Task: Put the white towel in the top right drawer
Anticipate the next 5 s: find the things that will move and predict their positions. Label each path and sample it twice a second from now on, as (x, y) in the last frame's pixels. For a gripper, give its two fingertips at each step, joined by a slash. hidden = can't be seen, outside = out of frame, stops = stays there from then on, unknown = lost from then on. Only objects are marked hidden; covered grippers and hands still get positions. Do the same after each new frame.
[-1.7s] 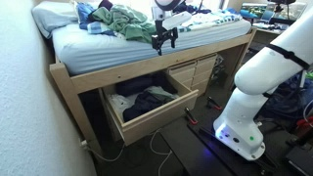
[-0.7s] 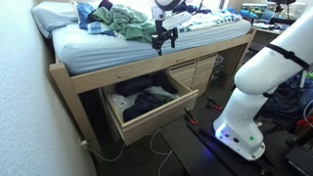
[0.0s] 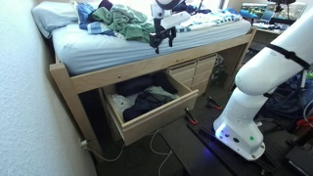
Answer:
gripper: (170, 47)/(158, 53) (167, 44)/(154, 49) (164, 39)/(150, 42) (161, 35)/(146, 32) (162, 34)/(146, 30) (158, 32)/(144, 24) (165, 32)/(155, 21) (179, 26)/(173, 15) (184, 25)/(179, 13) (179, 23)/(176, 10) (173, 26)/(170, 14)

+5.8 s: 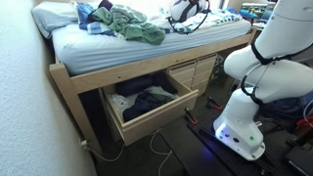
white towel: (163, 20) (163, 19) (163, 18) (166, 18) (168, 18) (169, 18) (170, 18) (168, 19) (169, 22) (173, 28) (175, 28)
gripper: (172, 23)/(171, 17) (171, 21)/(171, 20) (174, 9)/(174, 8) (179, 6)/(179, 5) (179, 9)/(179, 8) (180, 8)/(179, 8) (180, 8)/(179, 7) (176, 8)/(175, 8) (173, 9)/(172, 8) (176, 10)/(175, 10) (178, 2)/(177, 2)

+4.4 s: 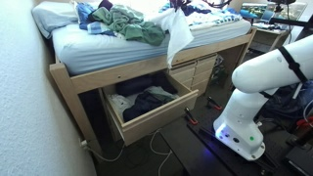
white towel: (173, 28) (175, 28) (175, 27) (178, 26) (177, 28) (178, 30) (178, 30) (177, 32) (169, 44) (167, 62) (164, 79)
gripper: (175, 10)/(174, 10) (177, 5)/(176, 5) outside outside outside outside outside outside (172, 5)/(172, 5) (167, 30)/(166, 30) (164, 47)/(163, 46)

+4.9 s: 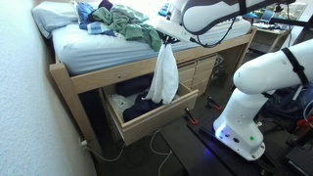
white towel: (164, 78) (163, 85) (160, 93) (160, 93) (160, 90) (159, 89) (156, 90) (153, 91) (152, 92) (152, 94) (152, 95)
gripper: (164, 45)/(164, 45) (161, 56)/(161, 55) (159, 69)/(158, 69) (159, 70)/(158, 69) (160, 64)/(159, 64) (156, 57)/(156, 56) (149, 44)/(148, 44) (148, 58)/(147, 58) (151, 77)/(150, 77) (152, 86)/(152, 86) (152, 86)/(152, 86)

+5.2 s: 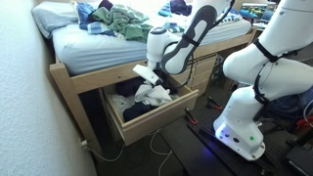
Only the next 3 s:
gripper: (153, 87)/(152, 86) (159, 93)/(159, 93) (164, 96)/(163, 96) (164, 93)/(161, 91) (165, 90)/(157, 86) (163, 93)/(152, 87) (160, 92)/(149, 86)

